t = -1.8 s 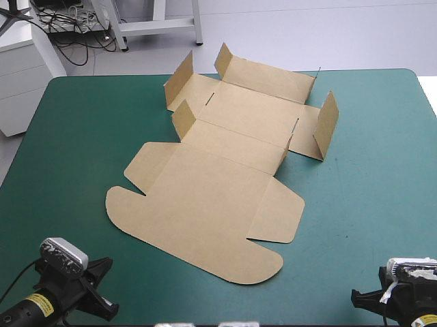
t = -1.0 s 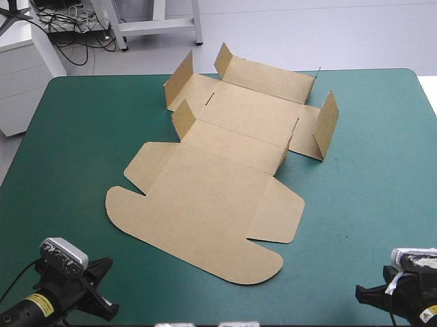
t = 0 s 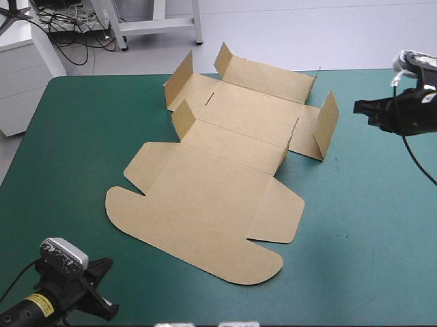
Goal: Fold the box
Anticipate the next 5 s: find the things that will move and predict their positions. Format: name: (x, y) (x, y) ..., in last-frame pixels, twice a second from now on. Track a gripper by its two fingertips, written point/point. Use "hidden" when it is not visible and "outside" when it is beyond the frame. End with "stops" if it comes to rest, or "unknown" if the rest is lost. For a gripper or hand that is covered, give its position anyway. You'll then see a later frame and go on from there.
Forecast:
brown cardboard box: (222, 170) (222, 170) (222, 170) (222, 170) (220, 170) (235, 176) (236, 191) (222, 208) (216, 212) stops
right gripper: (371, 123)/(392, 129) (309, 127)/(331, 132) (284, 142)/(304, 148) (270, 156)/(288, 162) (275, 158)/(284, 160) (288, 158)/(293, 157) (274, 143)/(277, 140) (232, 145)/(233, 140) (220, 146)/(221, 141) (229, 139)/(232, 123) (303, 92)/(318, 85)

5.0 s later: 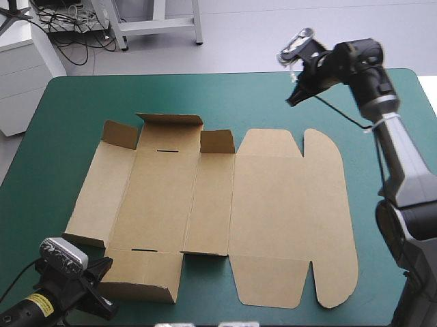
left gripper: (104, 260)/(111, 263) (104, 260)/(111, 263) (106, 235)/(112, 239) (93, 176)/(98, 181) (67, 118)/(70, 124) (66, 139)/(70, 149) (65, 160)/(69, 173) (70, 178)/(75, 191) (85, 192)/(93, 199) (101, 205)/(111, 206) (111, 215)/(120, 212)
right gripper: (297, 89)/(312, 81) (381, 141)/(400, 142) (402, 192)/(421, 196) (397, 224)/(415, 228) (396, 225)/(414, 229) stops

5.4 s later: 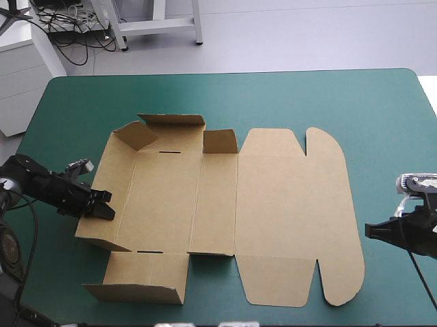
brown cardboard box: (225, 213) (239, 207) (264, 213) (254, 216) (262, 208) (264, 209) stops
left gripper: (109, 216)/(114, 215) (140, 177)/(144, 175) (195, 153)/(199, 152) (219, 131)/(219, 128) (225, 125)/(226, 122) (230, 126)/(230, 123) (234, 127)/(235, 124) stops
right gripper: (394, 225)/(412, 230) (394, 225)/(412, 230) (394, 226)/(411, 230) (391, 225)/(407, 230) (385, 217)/(397, 226) (376, 199)/(387, 215) (367, 182)/(376, 204) (383, 104)/(383, 128) (362, 82)/(364, 97) (344, 102)/(346, 108) (346, 119)/(349, 125)

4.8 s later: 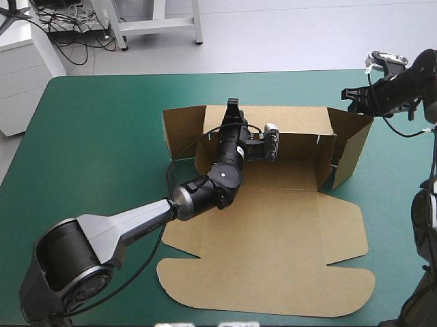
left gripper: (235, 127)/(236, 124) (235, 127)/(236, 124) (235, 127)/(236, 124) (235, 127)/(236, 124) (235, 127)/(236, 124) (235, 127)/(236, 124) (234, 127)/(235, 123) (232, 126)/(233, 122) (232, 126)/(233, 122) (233, 129)/(237, 120) (239, 131)/(250, 115)
right gripper: (348, 108)/(352, 114) (343, 132)/(345, 139) (328, 152)/(331, 158) (332, 156)/(334, 162) (331, 160)/(334, 166) (322, 156)/(324, 161) (313, 150)/(316, 155) (310, 143)/(316, 150) (312, 131)/(325, 139) (315, 127)/(325, 128) (310, 127)/(317, 125)

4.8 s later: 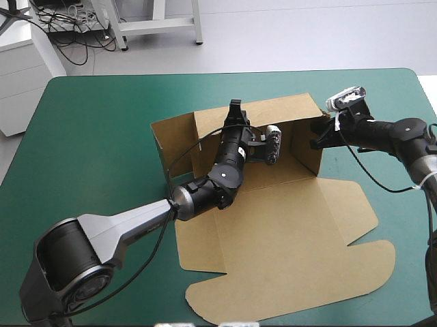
brown cardboard box: (267, 208) (265, 207) (263, 207) (271, 219) (265, 227) (263, 220) (262, 213) (262, 211) (254, 210) (253, 186) (258, 167)
left gripper: (232, 132)/(242, 114) (248, 129)/(261, 117) (263, 126)/(279, 119) (168, 87)/(184, 88) (51, 107)/(65, 105) (38, 118)/(51, 116) (33, 125)/(44, 124) (24, 129)/(34, 130) (29, 131)/(39, 133) (66, 131)/(71, 139) (113, 126)/(114, 138)
right gripper: (311, 126)/(318, 125) (308, 128)/(315, 126) (305, 130)/(311, 127) (312, 135)/(318, 133) (308, 140)/(315, 138) (306, 124)/(314, 123) (306, 113)/(314, 113) (299, 127)/(309, 126) (291, 142)/(301, 140) (305, 123)/(313, 121) (318, 107)/(325, 106)

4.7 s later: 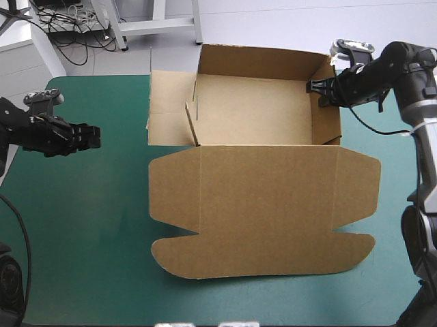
brown cardboard box: (258, 164) (257, 169) (257, 175) (250, 184) (240, 195) (233, 202) (232, 210) (231, 218) (226, 227) (223, 230) (222, 231)
left gripper: (98, 130)/(99, 144) (128, 121)/(129, 133) (158, 113)/(158, 122) (177, 116)/(177, 121) (180, 127)/(182, 131) (168, 149)/(174, 146) (167, 152)/(173, 150) (166, 156)/(172, 155) (164, 162)/(171, 162) (160, 164)/(177, 166) (158, 145)/(180, 148)
right gripper: (320, 105)/(326, 104) (317, 109)/(324, 108) (315, 114)/(322, 112) (304, 117)/(311, 115) (287, 121)/(294, 120) (276, 126)/(283, 125) (279, 134)/(286, 133) (282, 141)/(288, 141) (280, 154)/(286, 153) (273, 160)/(290, 159) (269, 150)/(292, 149)

